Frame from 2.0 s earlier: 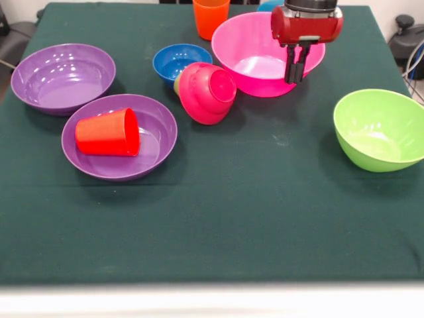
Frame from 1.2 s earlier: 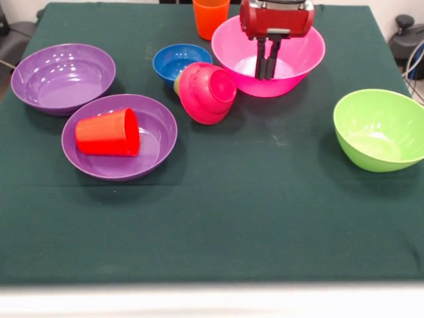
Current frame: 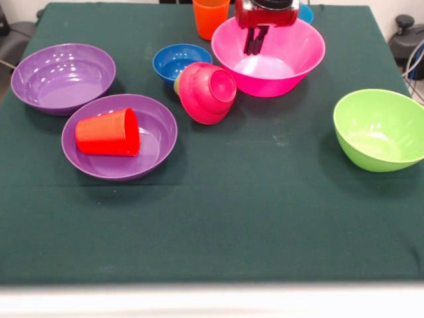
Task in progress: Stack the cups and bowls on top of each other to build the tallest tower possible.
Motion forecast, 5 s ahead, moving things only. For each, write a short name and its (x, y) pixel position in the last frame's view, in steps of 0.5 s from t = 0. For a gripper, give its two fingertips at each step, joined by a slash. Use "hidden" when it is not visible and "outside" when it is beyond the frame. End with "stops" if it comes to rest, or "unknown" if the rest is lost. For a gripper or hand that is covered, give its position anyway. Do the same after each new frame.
large pink bowl: (268, 54) (268, 54) (268, 54) (268, 54) (268, 54) (268, 54) (267, 55) (261, 59) stops
small pinkish-red bowl: (207, 93) (207, 93) (207, 93) (207, 93) (207, 93) (207, 93) (205, 93) (198, 96) (189, 98) stops
red and black gripper: (247, 54)/(255, 54) (246, 56)/(253, 55) (245, 56)/(253, 56) (244, 59)/(251, 58) (242, 63)/(249, 63) (239, 67)/(247, 67) (235, 70)/(246, 70) (227, 72)/(251, 71) stops

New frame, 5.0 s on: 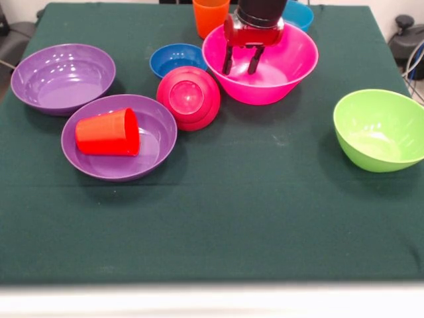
large pink bowl: (260, 60) (257, 60) (257, 60) (257, 60) (257, 60) (257, 60) (256, 61) (253, 62) (250, 62) (247, 63) (244, 64)
small pinkish-red bowl: (188, 98) (188, 98) (188, 98) (188, 98) (188, 98) (188, 98) (188, 98) (186, 99) (184, 99) (181, 100) (178, 101)
small dark blue bowl: (180, 66) (177, 66) (177, 66) (177, 66) (177, 66) (177, 66) (175, 66) (172, 65) (170, 65) (167, 65) (165, 65)
red and black gripper: (225, 74)/(251, 73) (220, 71)/(246, 71) (217, 56)/(243, 57) (211, 52)/(238, 54) (207, 52)/(235, 54) (205, 56)/(232, 57) (207, 66)/(233, 66) (209, 73)/(234, 73) (206, 73)/(229, 73) (200, 70)/(225, 71) (190, 60)/(217, 62)

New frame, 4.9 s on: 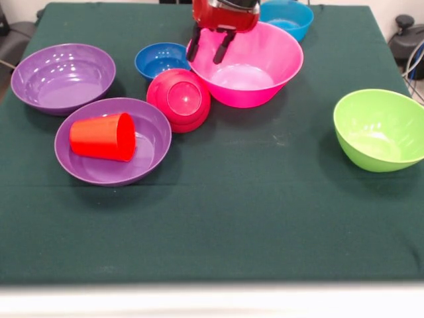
red and black gripper: (189, 60)/(217, 62) (190, 57)/(218, 59) (192, 54)/(220, 57) (196, 55)/(222, 57) (196, 55)/(221, 57) (193, 54)/(218, 57) (191, 54)/(217, 57) (191, 54)/(217, 57) (189, 54)/(215, 56) (189, 54)/(215, 56) (192, 63)/(220, 65)

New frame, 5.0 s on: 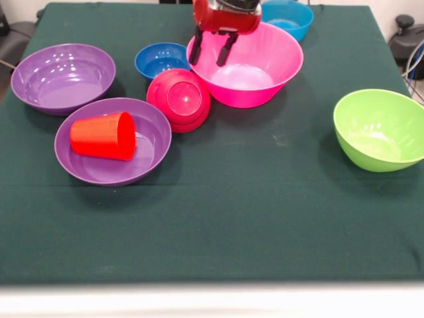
large pink bowl: (244, 64) (244, 64) (244, 64) (245, 64) (246, 64) (246, 64) (246, 64) (246, 58) (243, 41) (243, 34) (245, 29)
red and black gripper: (192, 63)/(220, 65) (211, 77)/(240, 76) (238, 77)/(267, 73) (254, 75)/(283, 69) (264, 62)/(293, 56) (269, 42)/(299, 36) (295, 64)/(328, 58) (291, 83)/(321, 76) (277, 84)/(302, 77) (273, 81)/(284, 78) (265, 80)/(274, 77)

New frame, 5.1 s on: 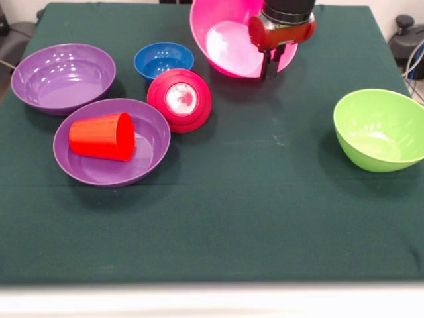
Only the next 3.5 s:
large pink bowl: (245, 28) (238, 29) (228, 34) (226, 32) (218, 20) (213, 13) stops
orange cup: hidden hidden (197, 8) (184, 6) (165, 4) (145, 7) (133, 9) (130, 10)
red and black gripper: (263, 79)/(272, 77) (257, 78)/(270, 74) (245, 74)/(272, 69) (240, 65)/(268, 60) (223, 34)/(251, 31) (214, 20)/(242, 18) (213, 19)/(241, 17) (212, 16)/(241, 13)

